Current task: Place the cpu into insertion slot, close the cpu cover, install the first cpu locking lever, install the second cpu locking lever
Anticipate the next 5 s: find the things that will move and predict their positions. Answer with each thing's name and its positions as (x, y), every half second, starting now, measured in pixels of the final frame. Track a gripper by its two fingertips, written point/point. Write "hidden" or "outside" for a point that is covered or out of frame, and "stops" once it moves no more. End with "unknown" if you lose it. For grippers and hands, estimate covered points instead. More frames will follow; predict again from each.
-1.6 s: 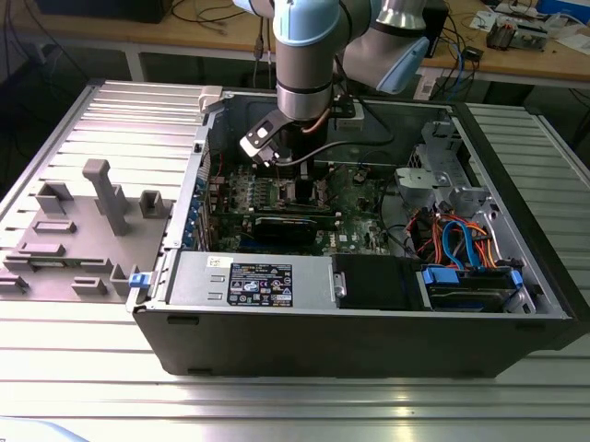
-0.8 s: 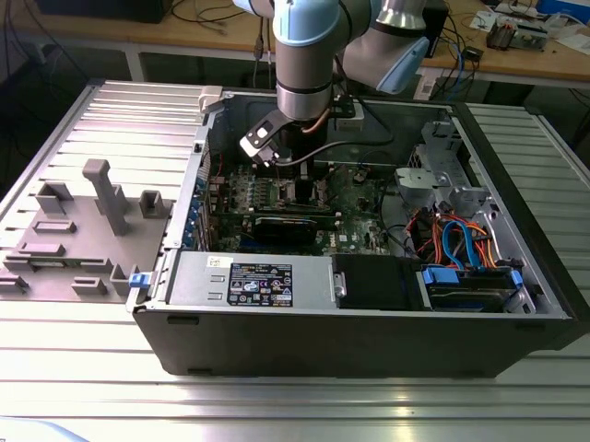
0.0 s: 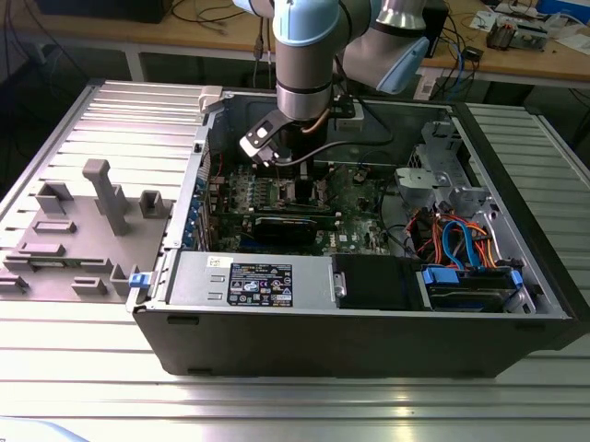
gripper: (301, 204)/(300, 186) (301, 204)/(301, 187) (301, 204)/(301, 187) (301, 205)/(301, 185) (301, 205)/(301, 185) (301, 203)/(301, 183) (301, 199)/(300, 179) (300, 194)/(300, 184) (300, 189)/(300, 189) stops

